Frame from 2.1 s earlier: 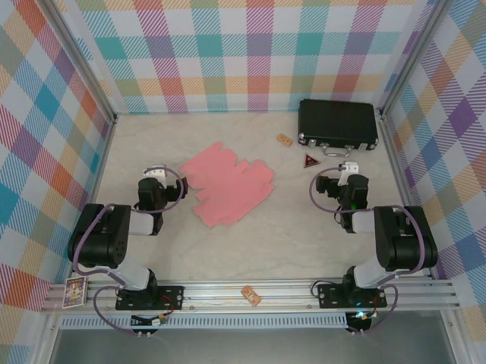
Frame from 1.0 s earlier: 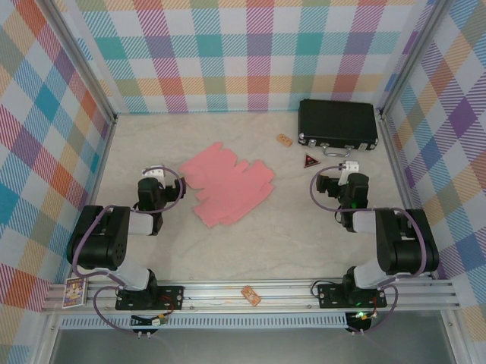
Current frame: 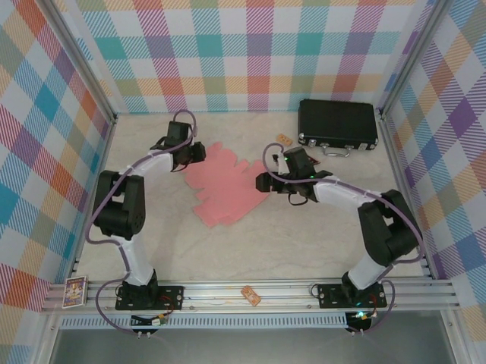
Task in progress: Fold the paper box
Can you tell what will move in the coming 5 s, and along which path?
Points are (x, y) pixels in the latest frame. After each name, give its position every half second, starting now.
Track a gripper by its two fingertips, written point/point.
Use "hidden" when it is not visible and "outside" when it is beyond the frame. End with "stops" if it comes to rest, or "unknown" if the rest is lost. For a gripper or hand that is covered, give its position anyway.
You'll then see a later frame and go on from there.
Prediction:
pink paper box blank: (227, 184) (224, 186) (224, 188) (223, 192) (222, 192) (219, 192) (219, 195) (222, 199) stops
robot's left gripper: (198, 153)/(201, 153) (202, 167)/(202, 167) (194, 194)/(194, 194) (203, 203)/(207, 201) (203, 180)/(205, 180) (200, 198)/(200, 198) (211, 215)/(212, 215) (218, 200)/(224, 199) (193, 163)/(203, 160) (187, 164)/(199, 161) (192, 166)/(202, 163)
robot's right gripper: (259, 183)/(274, 183) (241, 197)/(245, 197) (244, 187)/(248, 186) (240, 173)/(247, 172) (243, 192)/(249, 192) (243, 193)/(247, 193) (236, 180)/(241, 180) (238, 175)/(245, 175) (246, 148)/(257, 150) (246, 157)/(258, 159) (244, 160)/(253, 162)

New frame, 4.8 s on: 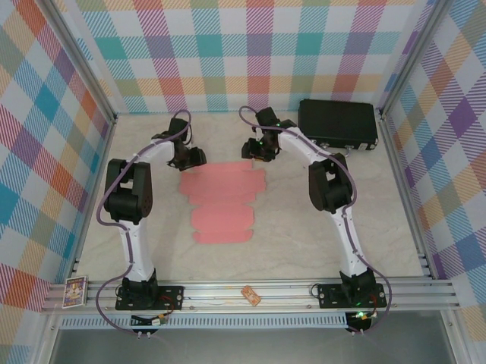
robot's left gripper: (191, 166)/(201, 163) (196, 163)/(204, 161) (201, 163)/(207, 161) (201, 163)/(205, 161) (201, 163)/(204, 162) (202, 163)/(205, 162) stops
robot's right gripper: (245, 158)/(255, 159) (243, 162)/(250, 163) (240, 162)/(248, 164) (245, 162)/(254, 164) (246, 164)/(252, 165) (240, 162)/(246, 163) (234, 157)/(239, 159) (236, 158)/(243, 160) (252, 157)/(261, 160) (251, 166)/(258, 168) (245, 164)/(249, 165)

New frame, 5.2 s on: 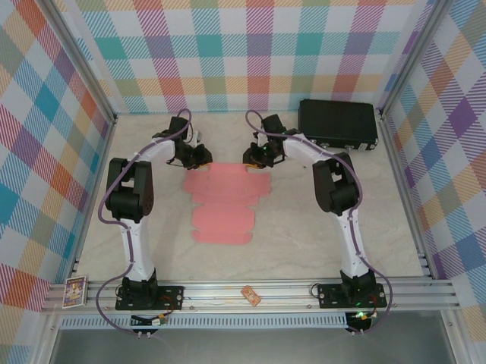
robot's left gripper: (207, 163)/(210, 162) (209, 165)/(213, 163) (209, 166)/(216, 163) (208, 166)/(217, 162) (188, 153)/(202, 149) (178, 196)/(192, 191) (188, 197)/(198, 193) (191, 200)/(200, 195) (196, 200)/(202, 196) (198, 198)/(205, 194) (204, 194)/(211, 190)
robot's right gripper: (243, 164)/(247, 165) (239, 163)/(244, 165) (237, 162)/(244, 165) (238, 162)/(248, 166) (254, 161)/(266, 164) (264, 194)/(275, 196) (257, 193)/(266, 195) (255, 194)/(262, 196) (254, 195)/(259, 197) (250, 193)/(256, 195) (244, 191)/(251, 193)

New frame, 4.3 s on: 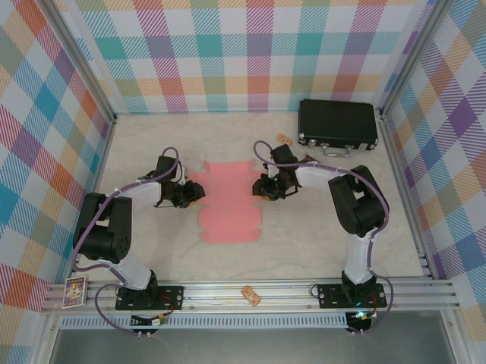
pink paper box blank: (230, 200) (230, 200) (230, 201) (230, 201) (230, 200) (229, 199) (232, 199) (244, 202) (247, 203) stops
robot's left gripper: (197, 199)/(203, 196) (202, 196)/(208, 192) (209, 195)/(217, 191) (213, 197)/(220, 193) (205, 178)/(216, 174) (222, 190)/(225, 190) (235, 189)/(237, 189) (253, 192)/(255, 192) (255, 193)/(261, 193) (241, 193)/(247, 193) (236, 209)/(240, 209)
robot's right gripper: (253, 195)/(258, 197) (246, 191)/(252, 193) (242, 193)/(249, 195) (239, 194)/(247, 197) (246, 184)/(257, 185) (263, 168)/(275, 170) (274, 168)/(287, 169) (279, 163)/(291, 164) (274, 159)/(285, 158) (266, 160)/(275, 158) (266, 167)/(274, 164)

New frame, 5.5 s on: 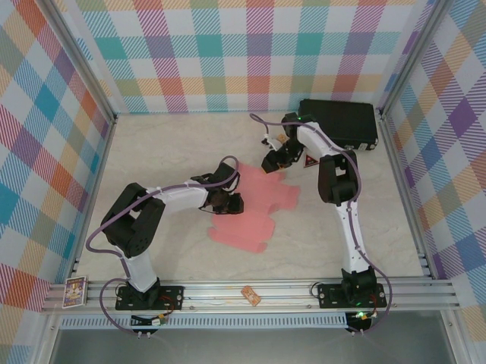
pink paper box blank: (248, 205) (248, 206) (247, 207) (247, 207) (248, 204) (249, 195) (250, 187) (251, 180) stops
robot's left gripper: (236, 210)/(240, 210) (236, 210)/(240, 210) (236, 210)/(240, 210) (236, 211)/(240, 210) (237, 210)/(241, 209) (238, 208)/(242, 208) (234, 196)/(244, 195) (227, 205)/(231, 204) (231, 203)/(231, 203) stops
robot's right gripper: (264, 174)/(271, 172) (264, 175)/(271, 172) (265, 174)/(268, 173) (263, 174)/(266, 173) (263, 173)/(264, 171) (264, 169)/(265, 169) (270, 155)/(270, 154) (265, 150)/(265, 149) (260, 157)/(261, 156) (256, 162)/(257, 161) (256, 161)/(256, 161)

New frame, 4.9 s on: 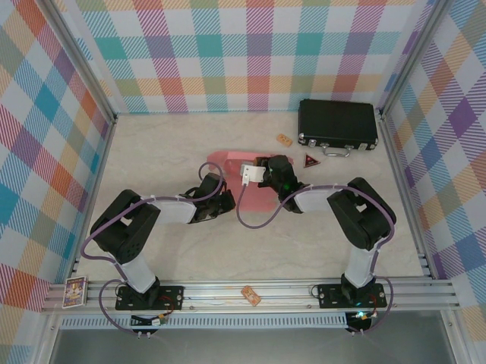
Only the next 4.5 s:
robot's left gripper: (232, 203)/(232, 202) (230, 204)/(232, 203) (229, 203)/(232, 202) (234, 200)/(234, 200) (232, 200)/(234, 200) (209, 183)/(215, 181) (176, 163)/(181, 159) (189, 148)/(194, 145) (202, 156)/(207, 154) (207, 163)/(212, 161)

